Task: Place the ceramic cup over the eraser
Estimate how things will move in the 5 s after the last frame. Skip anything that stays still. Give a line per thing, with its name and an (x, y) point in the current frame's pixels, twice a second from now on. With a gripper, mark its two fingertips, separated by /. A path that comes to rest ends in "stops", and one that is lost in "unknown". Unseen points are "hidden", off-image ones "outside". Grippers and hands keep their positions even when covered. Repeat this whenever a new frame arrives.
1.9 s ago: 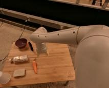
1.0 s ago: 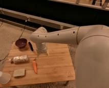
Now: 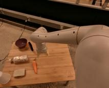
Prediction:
robot's right gripper: (38, 58)/(49, 57) (38, 58)/(49, 57) (38, 58)/(49, 57) (38, 58)/(49, 57) (37, 58)/(48, 56) (30, 59)/(41, 55) (20, 63)/(31, 57) (11, 70)/(21, 61) (2, 78)/(12, 66) outside/(5, 69) outside/(0, 69)

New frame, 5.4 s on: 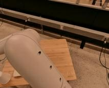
white ceramic cup: (4, 78) (4, 78) (4, 78) (4, 78) (4, 78) (4, 78) (4, 78) (5, 77) (5, 73) (4, 65) (7, 52)
robot's right gripper: outside/(1, 68) outside/(3, 68) outside/(3, 70) outside/(2, 72) outside/(1, 72) outside/(1, 72) outside/(2, 71) (0, 79)/(3, 74) outside/(0, 73) (1, 63)/(1, 62) (5, 49)/(6, 48)

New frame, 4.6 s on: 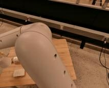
white ceramic cup: (5, 62) (7, 49) (15, 38) (17, 34) (21, 32) (23, 34) (26, 35) (28, 37) (28, 39) (29, 39) (30, 40)
robot's right gripper: (1, 60)/(2, 59) (6, 47)/(7, 46) (14, 35)/(15, 35) (16, 32)/(16, 31) (22, 31)/(23, 31) (27, 34)/(28, 34) (27, 35)/(28, 35) (28, 36)/(28, 36) (28, 38)/(29, 38) (29, 38)/(29, 38) (29, 39)/(30, 39)

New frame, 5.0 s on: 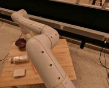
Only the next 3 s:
white ceramic cup: (30, 40) (30, 41) (30, 43) (30, 45) (31, 45) (31, 45) (31, 46)
robot's right gripper: (29, 39)/(30, 39) (29, 41)/(30, 41) (29, 44)/(30, 43) (29, 45)/(31, 44) (27, 46)/(35, 43) (26, 46)/(36, 42) (26, 46)/(36, 42)

